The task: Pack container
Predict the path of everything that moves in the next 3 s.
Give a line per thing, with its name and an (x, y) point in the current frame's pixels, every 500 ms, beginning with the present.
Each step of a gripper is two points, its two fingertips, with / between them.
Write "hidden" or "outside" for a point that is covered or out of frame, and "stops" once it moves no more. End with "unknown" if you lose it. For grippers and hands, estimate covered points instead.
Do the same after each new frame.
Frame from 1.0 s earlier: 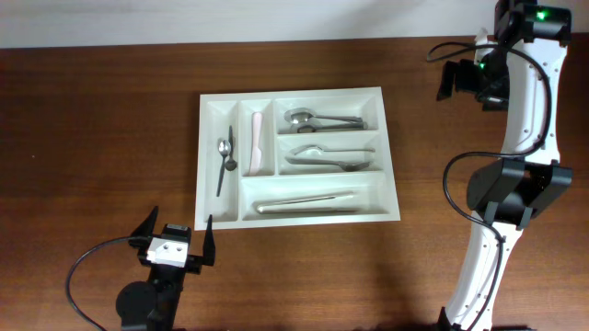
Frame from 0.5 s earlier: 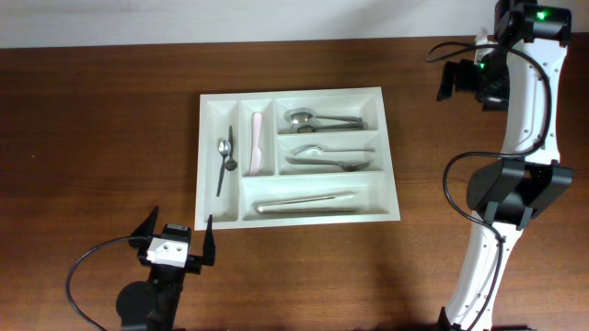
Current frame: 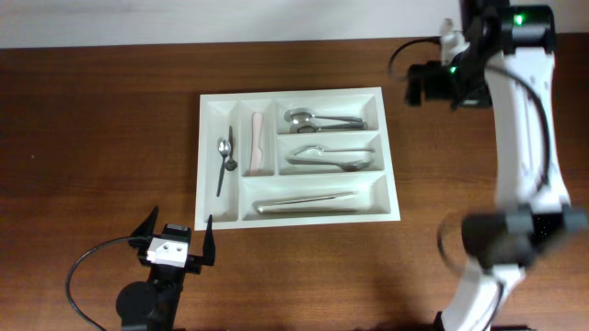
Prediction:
robot's right gripper: (404, 103)/(452, 104) (422, 180)/(479, 171) (423, 177)/(480, 165) (399, 208)/(448, 196) (389, 226)/(434, 208) (393, 224)/(439, 208) (393, 224)/(439, 208)

